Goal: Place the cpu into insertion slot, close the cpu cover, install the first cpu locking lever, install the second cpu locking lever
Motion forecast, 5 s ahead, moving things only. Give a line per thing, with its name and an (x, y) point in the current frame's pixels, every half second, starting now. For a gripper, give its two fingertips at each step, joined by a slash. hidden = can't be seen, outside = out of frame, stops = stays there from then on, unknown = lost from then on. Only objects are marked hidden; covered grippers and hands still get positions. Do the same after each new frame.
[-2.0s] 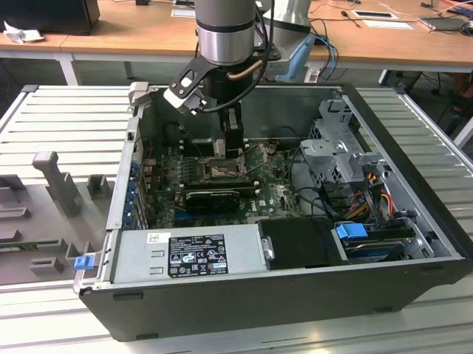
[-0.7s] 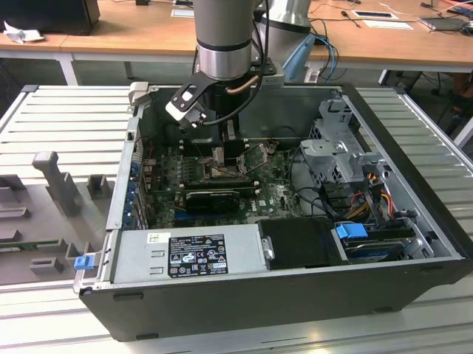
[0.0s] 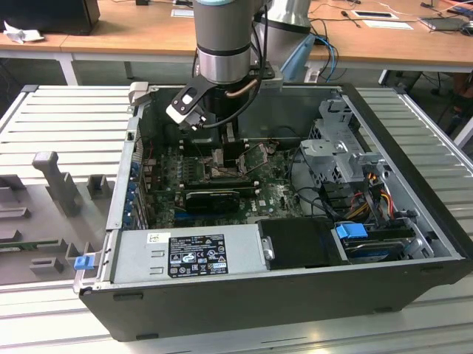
silver CPU chip: (228, 156) (227, 157) (227, 158) (226, 159) (224, 162) (224, 163) stops
gripper: (229, 167)/(227, 151) (229, 166)/(226, 151) (228, 169)/(226, 154) (228, 170)/(226, 155) (226, 172)/(224, 157) (225, 174)/(224, 159) stops

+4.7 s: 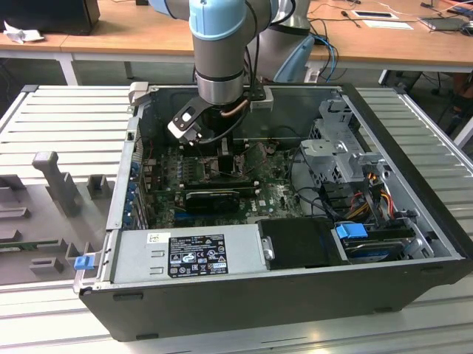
gripper: (226, 177)/(224, 160) (226, 175)/(224, 158) (226, 170)/(225, 160) (225, 162)/(225, 162) (225, 161)/(225, 161) (226, 160)/(226, 160) (230, 161)/(230, 160) (230, 158)/(230, 158) (232, 157)/(232, 157) (233, 153)/(233, 152) (236, 152)/(236, 152)

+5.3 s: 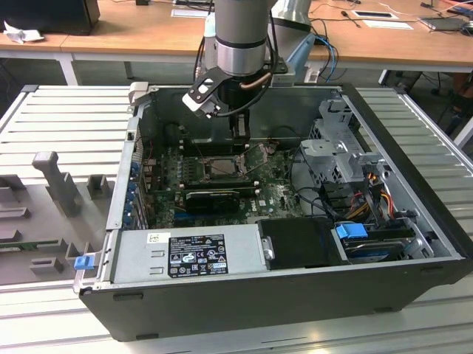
gripper: (237, 152)/(237, 152) (239, 150)/(239, 150) (242, 149)/(242, 149) (247, 149)/(247, 149) (249, 148)/(249, 147) (256, 148)/(256, 147) (263, 148)/(263, 148) (272, 149)/(272, 149) stops

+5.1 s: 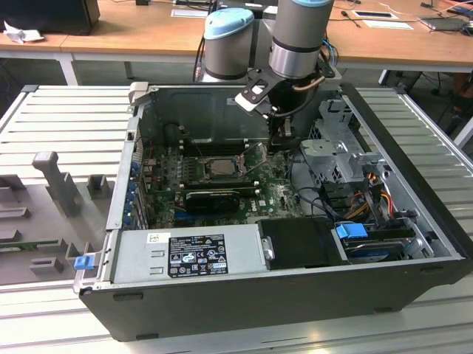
metal CPU socket cover: (253, 158) (251, 157) (247, 157) (240, 160) (234, 163) (227, 166) (223, 167) stops
gripper: (272, 152)/(272, 152) (267, 152)/(267, 152) (263, 152)/(263, 152) (256, 152)/(256, 152) (248, 153)/(248, 152) (241, 153)/(241, 153) (233, 153)/(232, 153) (227, 155)/(227, 155) (221, 156)/(221, 156) (218, 157)/(218, 157) (218, 158)/(218, 158)

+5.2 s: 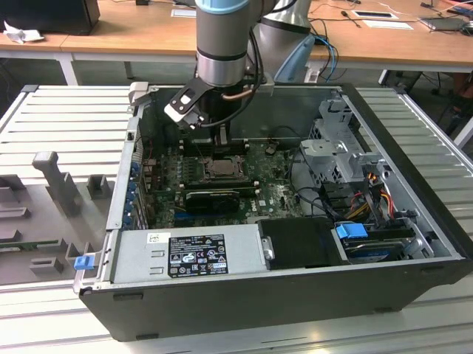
gripper: (218, 159)/(218, 159) (217, 160)/(217, 159) (217, 158)/(217, 158) (217, 157)/(217, 157) (217, 154)/(217, 154) (217, 151)/(217, 151) stops

